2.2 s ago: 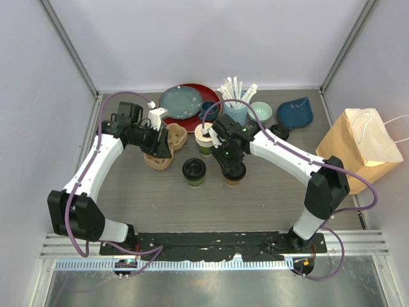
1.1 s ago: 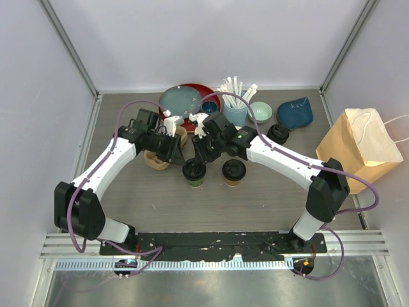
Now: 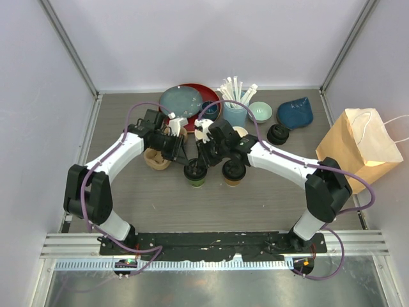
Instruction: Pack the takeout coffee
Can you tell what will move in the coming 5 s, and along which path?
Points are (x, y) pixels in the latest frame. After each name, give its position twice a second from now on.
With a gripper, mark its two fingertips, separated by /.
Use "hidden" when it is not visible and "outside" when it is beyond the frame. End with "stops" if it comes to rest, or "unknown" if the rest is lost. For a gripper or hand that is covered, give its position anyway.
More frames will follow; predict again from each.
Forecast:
robot's left gripper: (187, 164)/(189, 164) (187, 164)/(190, 165) (185, 160)/(187, 161) (184, 168)/(187, 169) (185, 168)/(188, 168) (187, 169)/(189, 169) (189, 170)/(189, 170) (189, 172)/(190, 172) (189, 169)/(189, 169) (188, 167)/(188, 167) (187, 163)/(188, 163)
robot's right gripper: (198, 165)/(202, 163) (198, 166)/(203, 162) (200, 161)/(202, 160) (207, 167)/(209, 166) (209, 165)/(212, 164) (208, 170)/(210, 170) (209, 171)/(209, 170) (210, 171)/(210, 170) (209, 172)/(211, 172) stops

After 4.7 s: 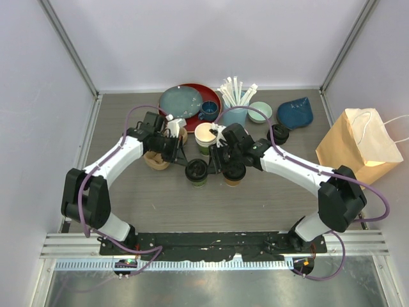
robot's left gripper: (188, 164)/(188, 164) (186, 163)/(189, 163) (184, 158)/(189, 159) (179, 154)/(186, 156) (181, 156)/(186, 159) (167, 153)/(167, 164) (185, 171)/(181, 181) (193, 163)/(188, 174) (191, 170)/(188, 177) (191, 173)/(188, 178) (193, 172)/(189, 180)
robot's right gripper: (208, 173)/(213, 171) (209, 173)/(214, 171) (208, 169)/(214, 167) (199, 155)/(207, 150) (197, 155)/(205, 151) (198, 155)/(204, 153) (197, 154)/(203, 151) (196, 156)/(202, 153) (197, 157)/(200, 155) stops

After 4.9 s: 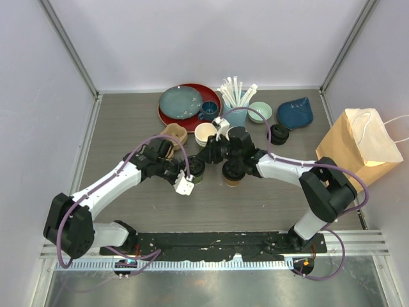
robot's left gripper: (192, 172)/(189, 180) (191, 173)/(185, 186) (190, 171)/(183, 187) (183, 182)/(179, 190) (184, 180)/(180, 189) (185, 182)/(182, 188) (188, 184)/(187, 185) (190, 185)/(189, 185) stops
robot's right gripper: (197, 158)/(200, 157) (196, 162)/(200, 160) (194, 164)/(201, 160) (199, 158)/(201, 157) (199, 165)/(202, 164) stops

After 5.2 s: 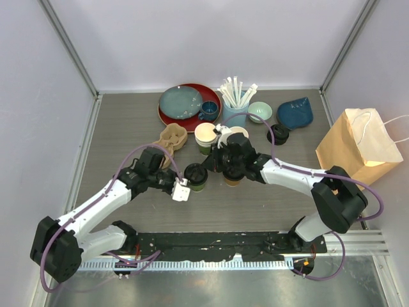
green paper cup with black lid: (196, 177) (194, 180) (193, 181) (192, 182) (192, 182) (192, 182) (191, 182) (190, 180) (189, 179) (189, 177) (187, 174)
robot's left gripper: (190, 184)/(190, 185) (186, 188)/(184, 193) (186, 184)/(184, 192) (186, 182)/(184, 190) (179, 162)/(182, 166) (177, 173)/(180, 173) (180, 174)/(182, 174) (181, 173)/(182, 173) (180, 172)/(180, 172) (179, 169)/(179, 169) (175, 165)/(178, 165)
robot's right gripper: (202, 167)/(203, 166) (200, 170)/(203, 169) (200, 169)/(203, 168) (198, 167)/(204, 165) (202, 162)/(207, 160) (205, 181)/(209, 180) (201, 183)/(205, 181) (199, 183)/(202, 182) (200, 179)/(201, 179) (199, 177)/(201, 177) (202, 177)/(205, 177)

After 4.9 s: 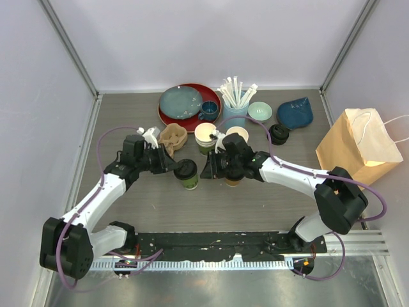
robot's left gripper: (175, 166)/(178, 165) (177, 162)/(181, 162) (189, 148)/(193, 151) (218, 176)/(218, 182) (223, 175)/(222, 180) (224, 175)/(222, 180) (225, 175)/(224, 180) (225, 177)/(224, 179) (224, 180)/(223, 184) stops
robot's right gripper: (201, 177)/(204, 176) (201, 175)/(205, 174) (234, 147)/(244, 146) (249, 160)/(254, 161) (246, 168)/(250, 168) (244, 168)/(248, 169) (244, 169)/(246, 169) (244, 167)/(245, 167) (244, 170)/(246, 170) (244, 167)/(249, 168) (239, 154)/(245, 154)

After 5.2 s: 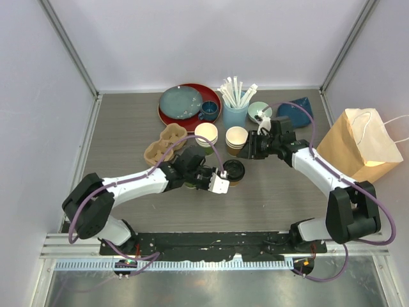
robot's left gripper: (221, 181)/(219, 186) (221, 176)/(220, 181) (221, 172)/(220, 177) (223, 167)/(222, 173) (214, 164)/(213, 171) (218, 180)/(215, 185) (222, 182)/(219, 187) (222, 182)/(221, 185) stops
robot's right gripper: (238, 156)/(243, 156) (241, 165)/(244, 165) (241, 172)/(244, 172) (241, 177)/(245, 178) (237, 158)/(243, 158) (237, 159)/(241, 159) (238, 166)/(242, 166) (238, 164)/(242, 164) (237, 167)/(240, 167) (238, 169)/(240, 169) (239, 171)/(240, 171)

